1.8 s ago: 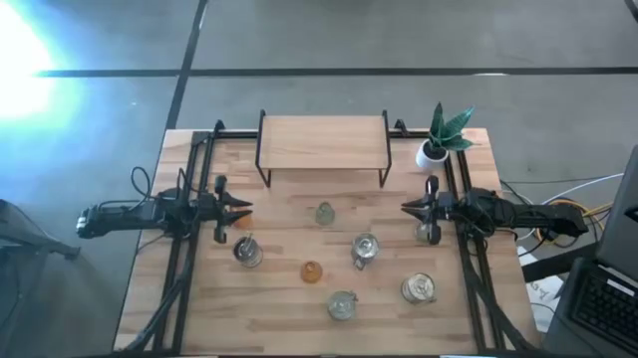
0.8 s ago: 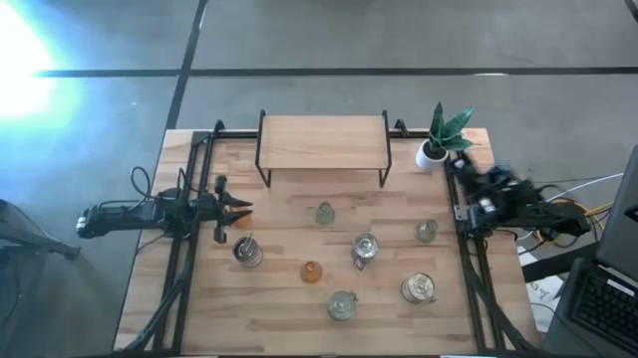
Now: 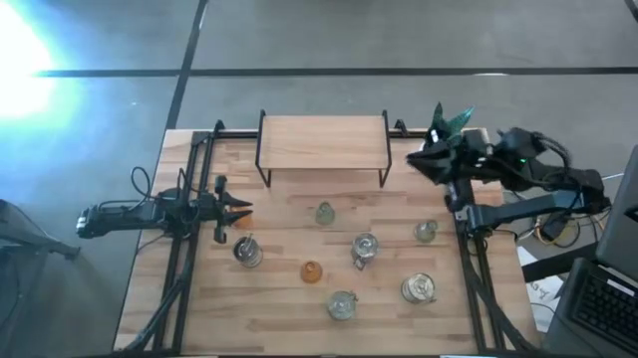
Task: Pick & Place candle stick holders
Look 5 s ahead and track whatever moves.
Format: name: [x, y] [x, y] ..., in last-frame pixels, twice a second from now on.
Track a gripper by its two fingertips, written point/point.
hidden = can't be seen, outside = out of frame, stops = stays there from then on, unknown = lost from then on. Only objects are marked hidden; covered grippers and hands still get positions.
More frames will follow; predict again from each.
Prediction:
robot's right gripper: [408, 160]/[407, 158] [423, 194]/[423, 192] [432, 221]/[433, 220] [407, 236]/[408, 234] [428, 227]/[430, 226] [399, 222]/[400, 221] [370, 224]/[371, 222] [363, 236]/[367, 226] [372, 221]/[378, 211] [401, 240]/[417, 228] [411, 261]/[427, 248]

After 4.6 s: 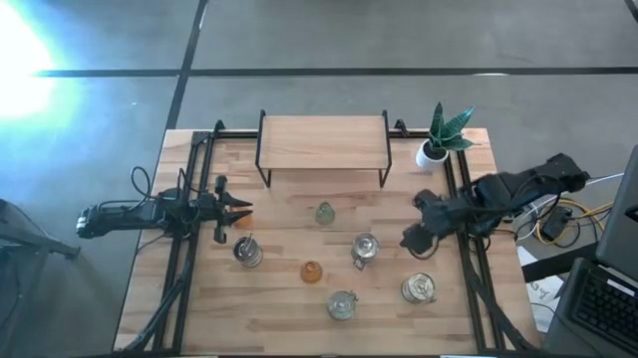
robot's left gripper: [252, 205]/[252, 210] [252, 205]/[252, 210] [249, 189]/[250, 194] stops
robot's right gripper: [402, 245]/[419, 233] [413, 263]/[428, 248] [414, 274]/[430, 257] [416, 287]/[436, 269] [416, 281]/[436, 263] [415, 283]/[433, 265] [413, 285]/[431, 267] [416, 294]/[433, 273] [418, 301]/[432, 279] stops

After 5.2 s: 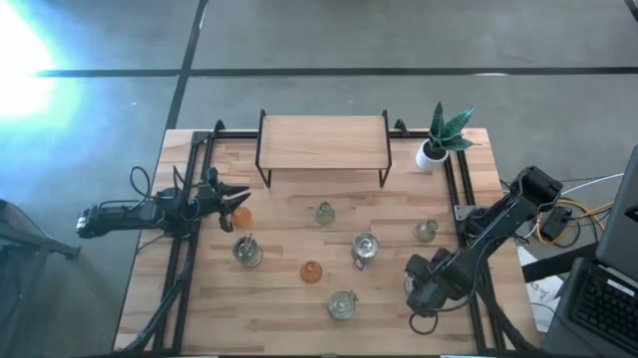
silver metal candle holder: [420, 286] [421, 284] [420, 282] [410, 270] [381, 222] [359, 176] [351, 150] [348, 141] stops
robot's right gripper: [416, 296]/[429, 275] [416, 295]/[429, 274] [416, 295]/[428, 277] [408, 283]/[419, 264] [380, 228]/[390, 209] [350, 185]/[362, 170] [342, 161]/[354, 147] [339, 151]/[352, 136] [338, 150]/[353, 134] [340, 143]/[355, 125] [344, 132]/[359, 113]

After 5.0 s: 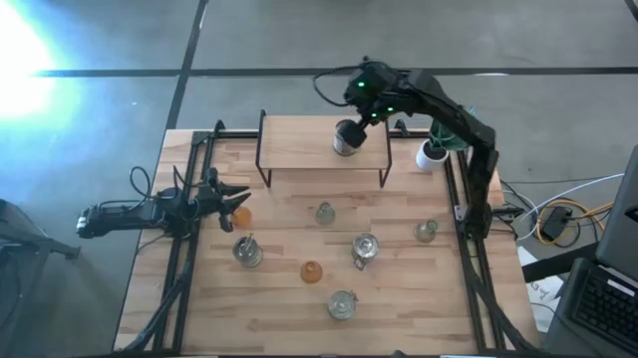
silver metal candle holder: [347, 138] [347, 138] [347, 138] [347, 138] [347, 138] [347, 138] [347, 138] [346, 137] [346, 133] [345, 128] [344, 126]
robot's right gripper: [344, 132]/[359, 113] [359, 140]/[376, 118] [365, 156]/[371, 148] [359, 153]/[359, 153] [357, 155]/[357, 155] [349, 153]/[349, 153] [349, 149]/[349, 149] [343, 151]/[343, 151] [339, 142]/[339, 142] [341, 136]/[341, 136] [338, 134]/[338, 134]

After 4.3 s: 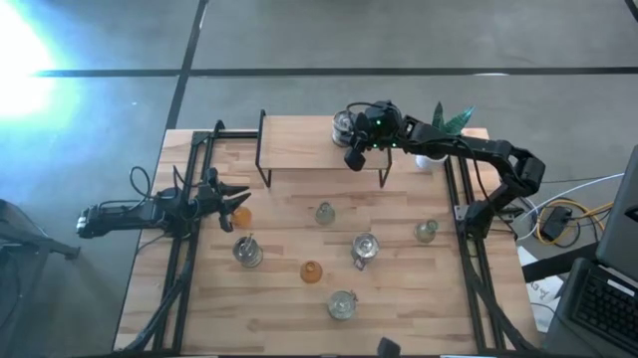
robot's right gripper: [340, 138]/[340, 138] [341, 133]/[341, 133] [337, 134]/[337, 134] [357, 152]/[357, 152] [381, 209]/[381, 209] [396, 238]/[396, 236] [389, 259]/[395, 239] [384, 250]/[391, 231] [379, 267]/[386, 245] [368, 270]/[378, 247] [362, 270]/[373, 248]

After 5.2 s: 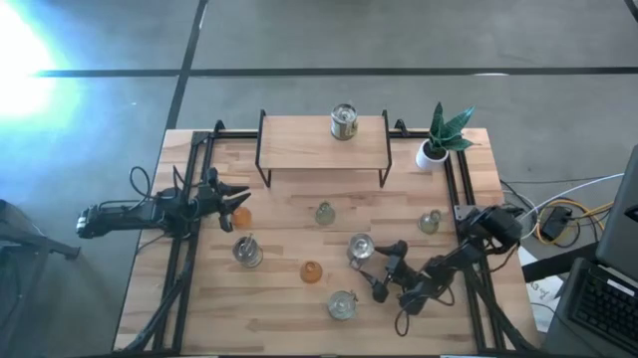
shiny candle holder with handle: [360, 250] [358, 247] [356, 245] [355, 242] [353, 234] [347, 203] [341, 172] [338, 153] [340, 150] stops
robot's right gripper: [358, 269]/[370, 248] [353, 256]/[367, 237] [345, 251]/[360, 233] [339, 247]/[352, 230] [340, 241]/[352, 224] [336, 195]/[346, 176] [327, 170]/[339, 154] [326, 158]/[338, 144] [329, 154]/[343, 142] [331, 152]/[346, 141] [331, 153]/[348, 140]

